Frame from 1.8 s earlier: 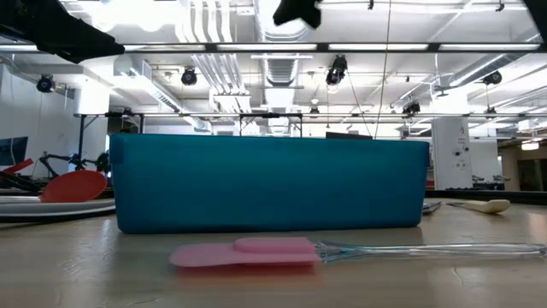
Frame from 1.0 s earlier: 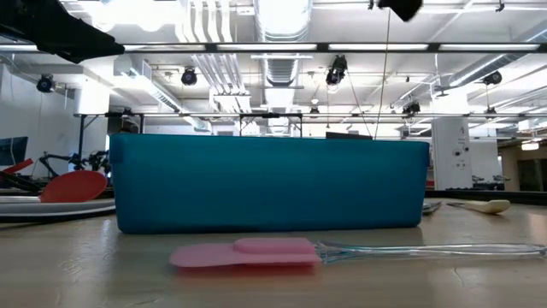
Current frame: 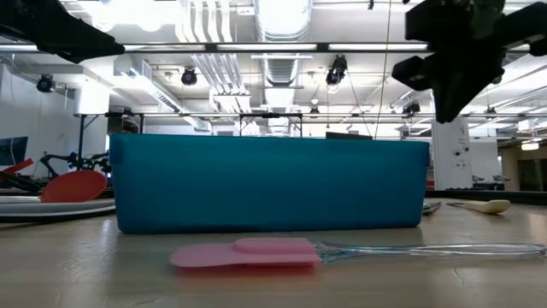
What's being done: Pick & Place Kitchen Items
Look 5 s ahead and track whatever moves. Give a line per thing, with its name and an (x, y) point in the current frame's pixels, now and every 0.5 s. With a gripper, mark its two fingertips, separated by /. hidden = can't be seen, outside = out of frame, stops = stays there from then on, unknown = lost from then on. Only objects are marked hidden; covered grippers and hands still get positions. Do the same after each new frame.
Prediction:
teal plastic bin: (270, 183) (270, 183) (270, 183) (270, 183) (270, 183) (270, 183) (270, 183) (270, 183) (270, 183) (274, 183) (291, 183)
red spatula with clear handle: (429, 208) (429, 208) (429, 208) (431, 208) (443, 207) (450, 182) (418, 109) (364, 49) (315, 80) (278, 109) (292, 132)
cream spatula with clear handle: (481, 206) (481, 206) (481, 206) (487, 206) (516, 207) (528, 208) stops
robot's right gripper: (445, 122)/(441, 122) (450, 162)/(422, 160) (445, 199)/(415, 194) (448, 219)/(426, 215) (442, 218)/(438, 217) (440, 194)/(436, 193) (389, 80)/(386, 80) outside outside (236, 73)/(233, 74) (249, 108)/(247, 109)

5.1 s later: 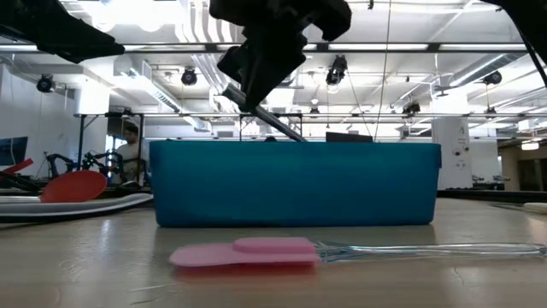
teal plastic bin: (295, 183) (295, 183) (295, 183) (302, 183) (312, 183) stops
red spatula with clear handle: (295, 136) (279, 126) (272, 154) hidden hidden hidden hidden hidden hidden hidden hidden
robot's right gripper: (249, 103)/(247, 104) (230, 81)/(228, 83) (225, 132)/(223, 133) (232, 167)/(230, 168) (233, 173)/(228, 176) (250, 114)/(242, 129) (302, 75)/(301, 76) (397, 8)/(397, 8) outside outside outside

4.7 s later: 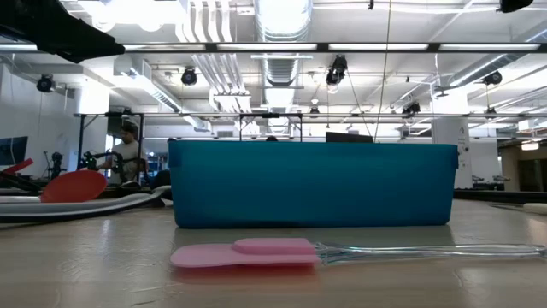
robot's left gripper: (122, 51)/(113, 46) (124, 43)/(117, 26) (123, 41)/(117, 19) (141, 40)/(136, 23) (137, 82)/(141, 68) (120, 126)/(133, 123) (138, 152)/(153, 150) (142, 180)/(159, 181) (147, 196)/(165, 198) (159, 208)/(170, 210) (161, 207)/(166, 207)

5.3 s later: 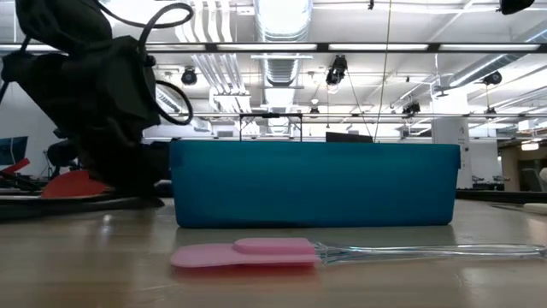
black serving spoon: (87, 198) (85, 159) (98, 100) (159, 64) (208, 80) (234, 114) (243, 131) (242, 150) (250, 174) stops
robot's left gripper: (150, 198)/(156, 198) (144, 163)/(149, 163) (155, 102)/(159, 101) (228, 44)/(231, 42) (261, 93)/(264, 92) (278, 132)/(281, 132) (285, 146)/(288, 146) (286, 168)/(289, 168) (278, 165)/(289, 165) (280, 126)/(290, 123) (290, 5)/outside

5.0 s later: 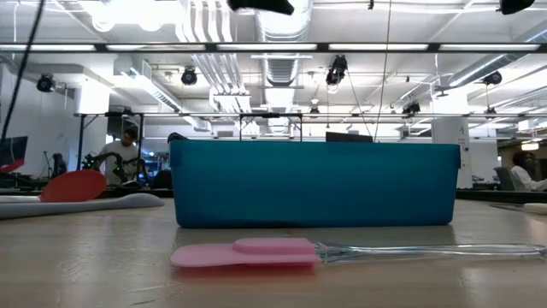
robot's left gripper: (290, 5)/outside outside (151, 21)/(144, 4) (144, 32)/(136, 16) stops
robot's right gripper: outside outside outside outside (386, 46)/(385, 46) (462, 104)/(461, 104) (423, 109)/(422, 108) (406, 146)/(403, 142) (378, 175)/(375, 173) (382, 188)/(380, 187) (393, 185)/(394, 185)

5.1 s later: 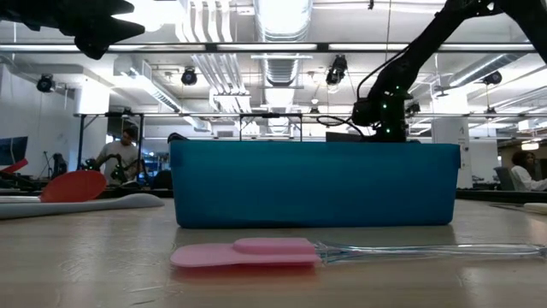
robot's right gripper: (395, 185)/(397, 184) (403, 189)/(403, 189) (405, 187)/(406, 187) (396, 187)/(396, 187) (386, 190)/(386, 190) (395, 198)/(395, 198) (392, 200)/(392, 200) (388, 185)/(388, 185) (382, 165)/(383, 164) (392, 178)/(402, 175) (396, 192)/(404, 191)

